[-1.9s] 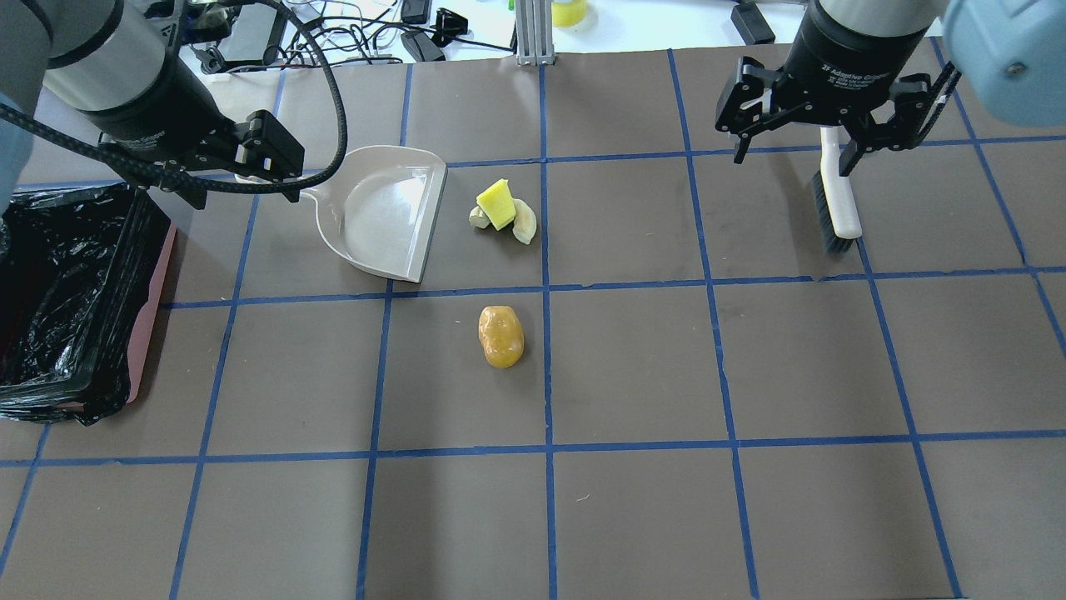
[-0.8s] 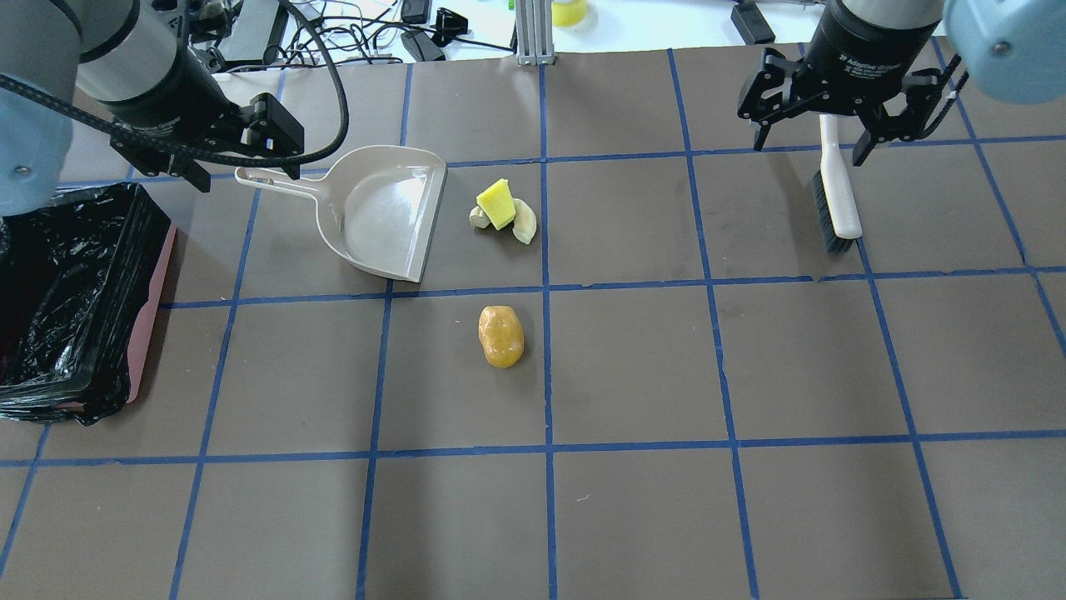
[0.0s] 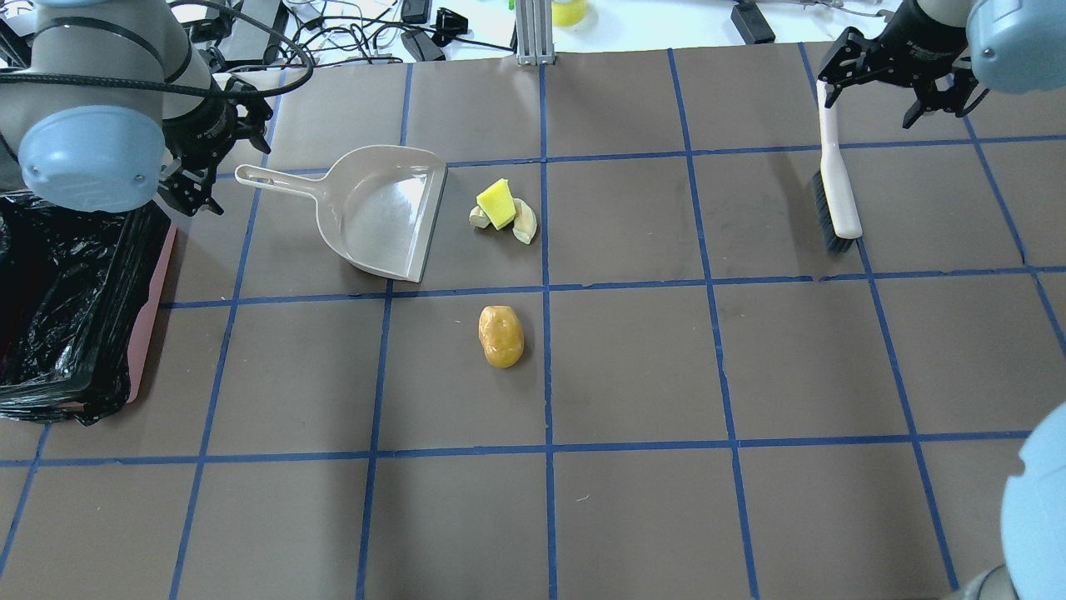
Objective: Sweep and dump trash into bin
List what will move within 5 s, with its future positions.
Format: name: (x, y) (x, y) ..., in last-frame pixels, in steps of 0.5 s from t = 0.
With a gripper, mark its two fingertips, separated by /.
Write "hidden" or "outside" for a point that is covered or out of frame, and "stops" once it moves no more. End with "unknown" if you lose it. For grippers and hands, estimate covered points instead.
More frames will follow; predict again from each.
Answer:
white hand brush with black bristles: (834, 177) (834, 177) (834, 177) (834, 177) (834, 177) (826, 177) (818, 169) (768, 157) (695, 165) (626, 178) (577, 193)
robot's left gripper: (220, 210)/(262, 155) (252, 210)/(276, 157) (274, 180)/(291, 130) (284, 188)/(300, 140) (277, 201)/(294, 154) (282, 194)/(290, 164) (276, 180)/(282, 163) (280, 171)/(286, 153) (302, 190)/(306, 172) (291, 193)/(296, 175) (287, 193)/(291, 175)
robot's right gripper: (832, 103)/(904, 122) (837, 94)/(899, 110) (817, 99)/(870, 111) (802, 109)/(854, 119) (804, 116)/(848, 123) (815, 121)/(831, 123) (814, 109)/(830, 111) (763, 95)/(779, 98) (703, 95)/(719, 100) (637, 116)/(653, 121) (592, 134)/(607, 139)

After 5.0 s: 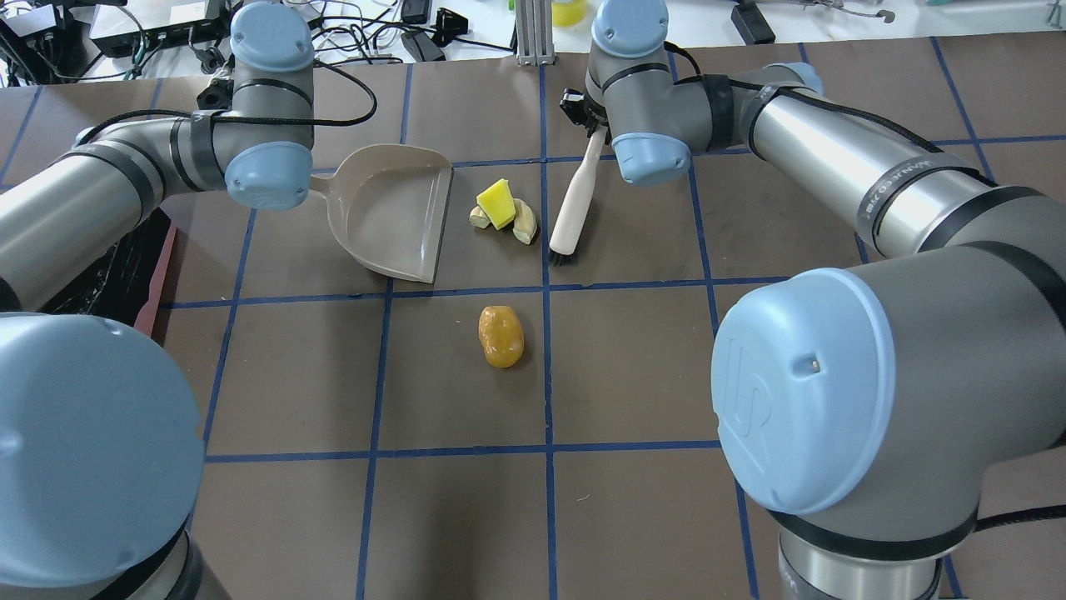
white hand brush with black bristles: (578, 193) (525, 202) (485, 207) (446, 212) (442, 216) (496, 191) (516, 158) (510, 141) (494, 137) (469, 149) (433, 164)
yellow and green sponge: (496, 203) (478, 193) (462, 187) (445, 182) (440, 180) (442, 180) (443, 180) (443, 180) (440, 179) (425, 176) (392, 168)
pale curved food scrap: (508, 218) (485, 209) (468, 206) (452, 203) (446, 202) (449, 202) (450, 202) (450, 202) (447, 200) (429, 194) (387, 188)
robot's right gripper: (593, 133)/(607, 139) (548, 141)/(562, 147) (496, 140)/(510, 147) (461, 144)/(475, 151) (465, 145)/(480, 152) (505, 119)/(521, 123) (528, 91)/(544, 93) (516, 69)/(531, 73) (508, 70)/(523, 75) (489, 83)/(504, 90) (464, 98)/(478, 106)

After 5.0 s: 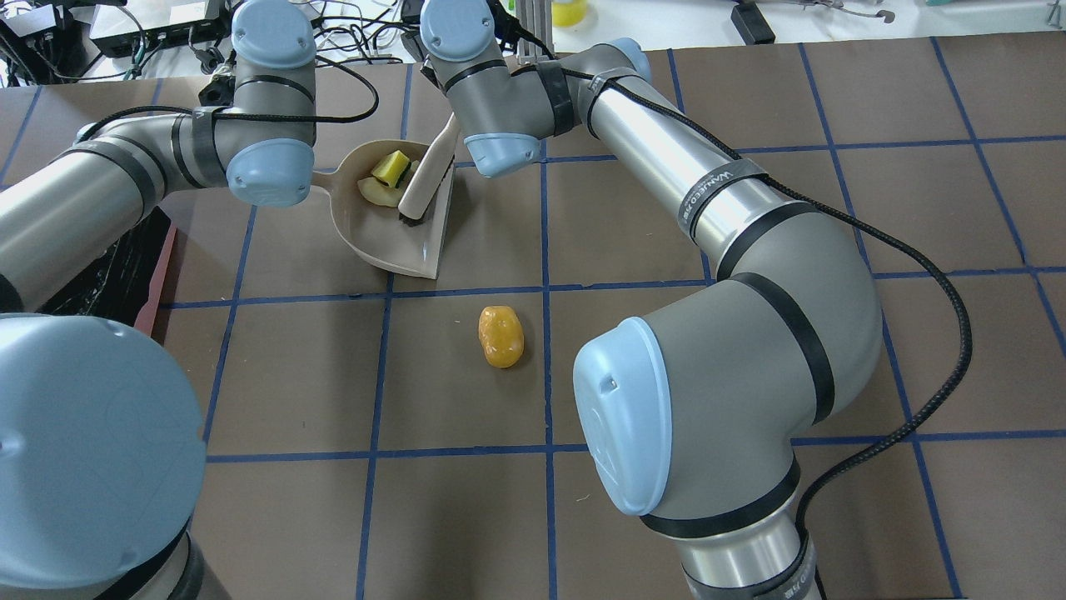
beige dustpan: (380, 202) (387, 200) (389, 204) (386, 243) (382, 282) (385, 305) (391, 314) stops
white hand brush with black bristles: (433, 163) (467, 184) (535, 217) (571, 275) (596, 324) (589, 339) (576, 337) (538, 311) (505, 296) (472, 289) (456, 295)
yellow and green sponge: (391, 168) (400, 169) (401, 172) (399, 210) (396, 246) (396, 268) (402, 277) (407, 278) (407, 278) (402, 278) (393, 272)
pale curved food scrap: (386, 188) (400, 189) (401, 192) (399, 231) (396, 268) (398, 290) (404, 298) (409, 298) (409, 298) (400, 300) (395, 300)
golden potato: (501, 337) (501, 337) (501, 337) (501, 337) (501, 337) (501, 337) (499, 336) (483, 330) (460, 314) (434, 301) (415, 297)
robot's left gripper: (289, 189)/(294, 171) (300, 189)/(304, 170) (300, 190)/(304, 172) (295, 226)/(300, 208) (287, 270)/(292, 250) (286, 297)/(291, 277) (296, 306)/(300, 285) stops
robot's right gripper: (464, 98)/(478, 106) (486, 117)/(501, 123) (559, 155)/(575, 161) (607, 206)/(624, 213) (625, 250)/(642, 258) (624, 268)/(640, 276) (616, 264)/(632, 272) (564, 234)/(580, 241) (542, 228)/(557, 235) (506, 216)/(521, 224) (481, 225)/(495, 234)

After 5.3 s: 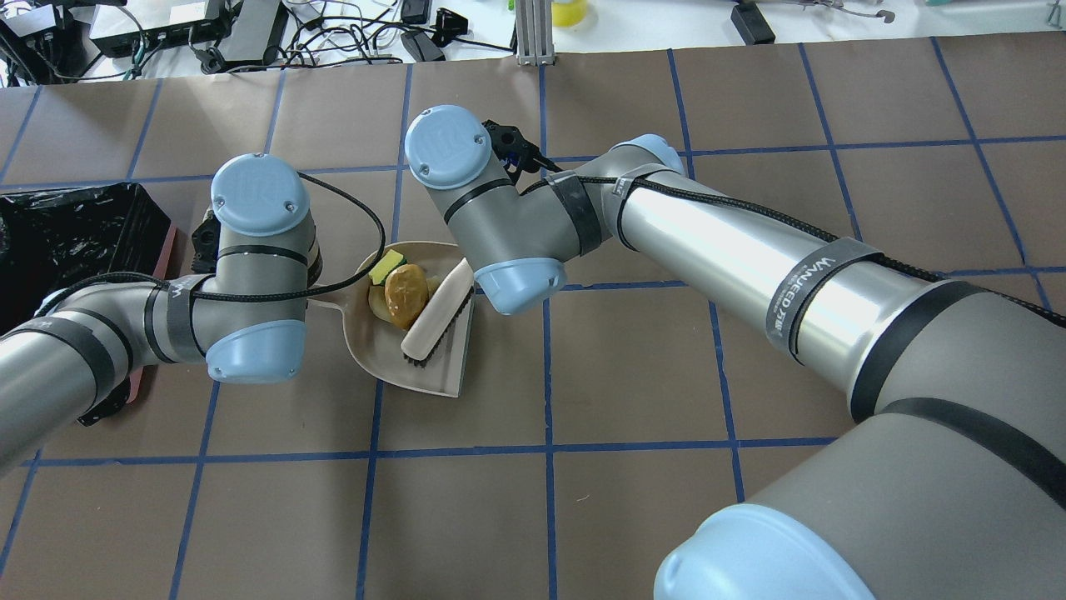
white hand brush with black bristles: (450, 300) (498, 288) (529, 286) (543, 287) (537, 296) (526, 304) (507, 307) (482, 307) (476, 309) (508, 310) (532, 310)
pale curved food scrap: (395, 300) (405, 303) (406, 302) (406, 302) (406, 302) (406, 302) (406, 302) (408, 301) (413, 299) stops
golden potato: (406, 295) (430, 354) (454, 378) (465, 380) (463, 370) (461, 364) (443, 356) (417, 343) (419, 336) (437, 350) (443, 347)
robot's right gripper: (487, 229)/(501, 237) (523, 219)/(538, 225) (557, 215)/(573, 220) (562, 217)/(578, 222) (559, 229)/(575, 234) (556, 236)/(572, 243) (543, 243)/(558, 250) (517, 245)/(530, 254) (512, 249)/(526, 257) (534, 244)/(550, 250) (552, 240)/(568, 245)

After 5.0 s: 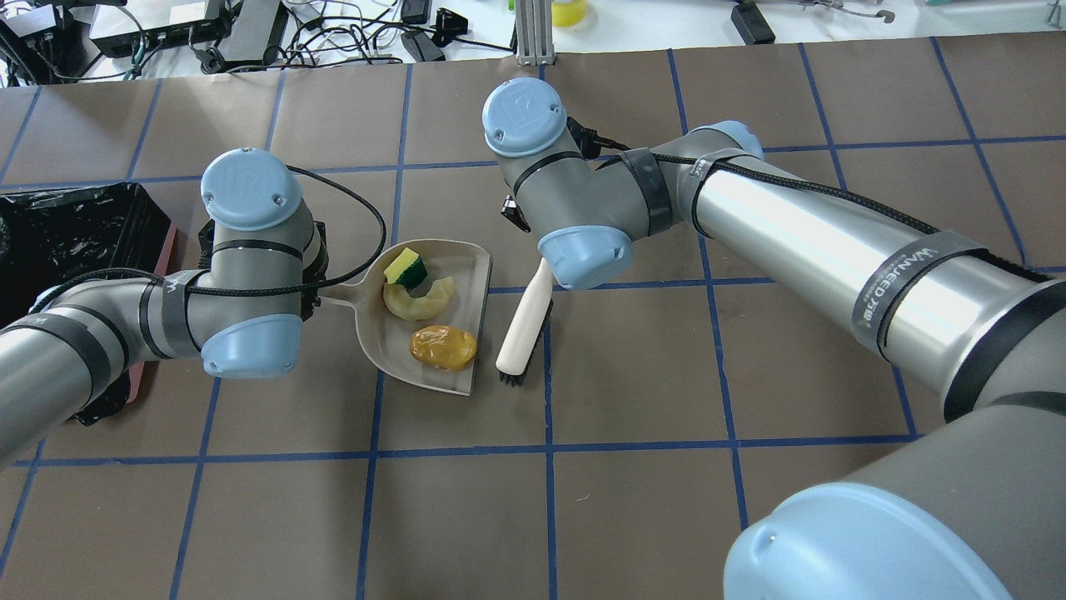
beige dustpan: (408, 312) (417, 318) (423, 314) (420, 283) (407, 233) (351, 172) (262, 166) (140, 206) (50, 249) (18, 265) (9, 269)
white hand brush with black bristles: (531, 310) (588, 279) (695, 239) (775, 209) (819, 187) (828, 177) stops
yellow and green sponge: (405, 268) (413, 276) (422, 273) (418, 245) (402, 198) (341, 142) (252, 136) (138, 171) (49, 204) hidden hidden
pale curved food scrap: (418, 302) (427, 308) (435, 304) (434, 275) (422, 226) (366, 167) (279, 161) (165, 198) (67, 239) hidden hidden
golden potato: (443, 347) (448, 356) (460, 349) (457, 320) (438, 274) (362, 218) (262, 211) (129, 251) (29, 291) hidden hidden
robot's left gripper: (314, 304)/(319, 283) (323, 312)/(328, 291) (334, 315)/(338, 295) (336, 294)/(339, 273) (318, 251)/(319, 230) (255, 208)/(253, 186) (166, 205)/(165, 184) (27, 239)/(31, 216) outside outside outside
robot's right gripper: (552, 241)/(568, 245) (597, 217)/(613, 221) (693, 178)/(711, 180) (775, 151)/(792, 152) (797, 131)/(813, 131) (804, 122)/(820, 122) (804, 125)/(820, 125) (801, 130)/(818, 130) (794, 129)/(828, 129) (796, 112)/(854, 111) (748, 100)/(816, 101)

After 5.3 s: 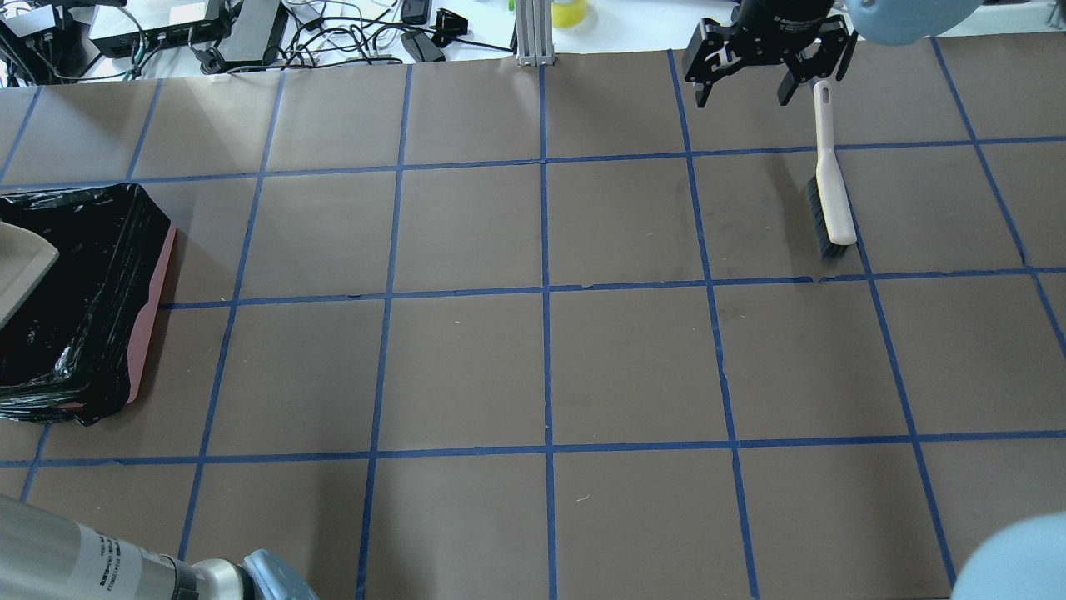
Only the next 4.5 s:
beige dustpan: (3, 272) (11, 284) (10, 291) (7, 278) (7, 248) (8, 223) (14, 212) (19, 201) (126, 187) (243, 173)
yellow and green sponge: hidden (2, 260) hidden hidden hidden (12, 229) (36, 260) (60, 292) stops
pale curved food scrap: hidden (20, 287) (14, 290) (13, 282) (18, 259) (22, 243) hidden hidden hidden hidden
robot's left gripper: outside outside outside outside outside outside outside outside outside (149, 146)/(158, 125)
robot's right gripper: (703, 102)/(779, 100) (710, 106)/(798, 103) (710, 153)/(796, 150) stops

